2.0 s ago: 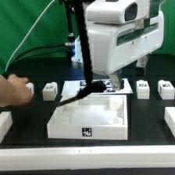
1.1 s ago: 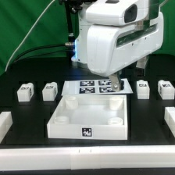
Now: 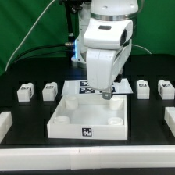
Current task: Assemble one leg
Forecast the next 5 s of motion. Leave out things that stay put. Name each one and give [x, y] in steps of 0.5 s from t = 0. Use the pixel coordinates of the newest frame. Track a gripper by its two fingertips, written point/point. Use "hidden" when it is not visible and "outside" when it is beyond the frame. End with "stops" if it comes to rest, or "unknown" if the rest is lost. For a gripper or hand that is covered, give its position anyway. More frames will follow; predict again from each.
white square tabletop: [90, 118] [90, 118] [90, 118] [90, 118] [90, 117] [91, 117] [89, 116] [95, 117] [116, 123] [130, 128] [133, 130]
gripper: [109, 96]/[116, 82] [109, 97]/[116, 83] [106, 93]/[107, 79] [101, 95]/[102, 81] [103, 105]/[104, 91] [102, 102]/[103, 96] [103, 100]/[103, 98] [103, 100]/[103, 98] [122, 105]/[122, 103] [138, 111]/[138, 109] [138, 112]/[138, 110]

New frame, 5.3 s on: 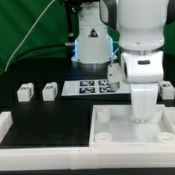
gripper: [139, 118]/[137, 105] [140, 119]/[137, 103] [136, 96]/[137, 83] [131, 83]/[137, 73] [125, 82]/[145, 75] [142, 80]/[166, 77] [157, 83]/outside [154, 82]/outside [154, 84]/outside [153, 89]/outside [153, 92]/outside

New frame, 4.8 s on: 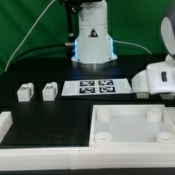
white table leg with tags: [166, 90] [166, 90] [165, 90] [164, 90] [163, 87] [159, 65] [161, 66] [158, 67] [156, 68] [154, 69] [151, 72]
gripper: [151, 90]/[173, 88] [154, 92]/outside [151, 93]/[173, 91] [157, 93]/[168, 92] [157, 91]/[168, 90] [153, 68]/[164, 67] [154, 68]/[166, 66] [156, 70]/[167, 69] [150, 67]/[162, 65] [146, 70]/[158, 68] [144, 72]/[158, 69]

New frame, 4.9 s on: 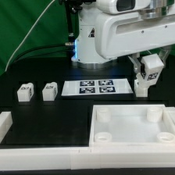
white square tabletop: [136, 131] [136, 131] [136, 131] [136, 131] [136, 131] [135, 131] [134, 131] [133, 130] stops
white table leg with tags: [150, 71] [158, 80] [156, 87] [165, 97] [164, 103] [164, 107] [170, 113] [170, 119] [170, 118] stops
gripper: [142, 71]/[156, 68] [151, 80]/[166, 76] [148, 85]/[163, 81] [159, 95]/[173, 91] [156, 98]/[172, 95] [156, 105]/[171, 102] [162, 108]/outside [163, 114]/outside [163, 114]/outside [162, 112]/outside [153, 112]/outside

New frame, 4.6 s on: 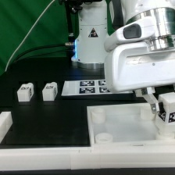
gripper: [162, 112]/outside [151, 111]/outside [155, 100]/outside [157, 94]/outside [151, 92]/outside [151, 94]/outside [155, 107]/outside [158, 108]/outside [159, 106]/[173, 102] [159, 105]/outside [164, 101]/outside

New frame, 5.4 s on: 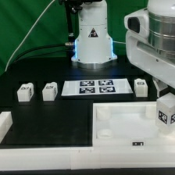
white table leg with tags: [168, 116] [167, 117] [167, 117] [167, 117] [168, 118] [171, 117] [170, 118] [169, 116] [167, 115] [167, 114] [158, 115]
gripper: [167, 99]/outside [163, 95]/outside [154, 101]/outside [147, 109]/outside [158, 110]/outside [165, 107]/outside [164, 106]/outside [162, 103]/outside [162, 100]/outside [169, 98]/outside [162, 95]/outside

